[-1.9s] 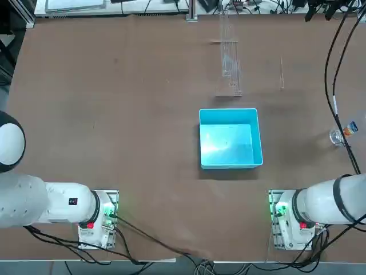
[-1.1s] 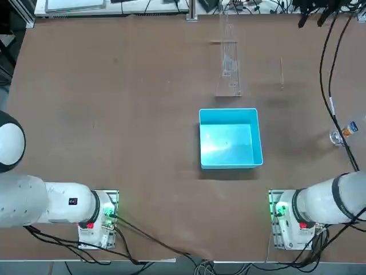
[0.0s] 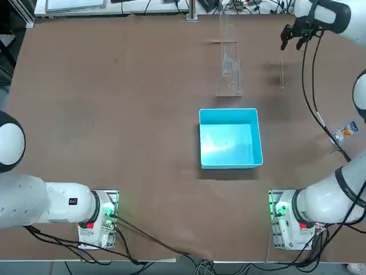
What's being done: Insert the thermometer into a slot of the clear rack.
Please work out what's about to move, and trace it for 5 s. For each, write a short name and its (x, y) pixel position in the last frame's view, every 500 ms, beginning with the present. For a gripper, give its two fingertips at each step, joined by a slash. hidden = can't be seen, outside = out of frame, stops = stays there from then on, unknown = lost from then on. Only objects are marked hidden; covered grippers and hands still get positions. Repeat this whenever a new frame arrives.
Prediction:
right gripper: (282, 50)/(298, 49) (281, 56)/(296, 56) (280, 62)/(294, 63) (278, 69)/(292, 70) (277, 70)/(290, 72) (276, 71)/(288, 73) (275, 72)/(286, 74) (275, 72)/(286, 74) (276, 72)/(285, 74) stops

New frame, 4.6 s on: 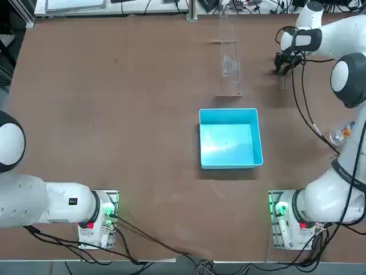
thin glass thermometer: (282, 73) (280, 73) (278, 69) (272, 60) (266, 51) (258, 44) (248, 45) (241, 48) (237, 50) (235, 51) (234, 52)
right gripper: (276, 73)/(284, 75) (277, 73)/(283, 74) (275, 69)/(280, 71) (268, 59)/(274, 61) (262, 49)/(267, 51) (254, 42)/(260, 44) (245, 44)/(250, 46) (238, 47)/(244, 49) (235, 48)/(240, 50) (233, 49)/(238, 52) (232, 50)/(237, 53)

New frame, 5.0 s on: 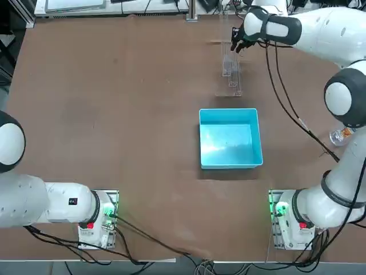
right gripper: (232, 50)/(237, 53) (231, 51)/(237, 53) (231, 51)/(238, 53) (232, 48)/(242, 51) (234, 45)/(246, 48) (240, 40)/(255, 43) (264, 28)/(280, 30) (287, 19)/(304, 19) (300, 16)/(319, 16) (308, 16)/(329, 16) (312, 15)/(334, 15)

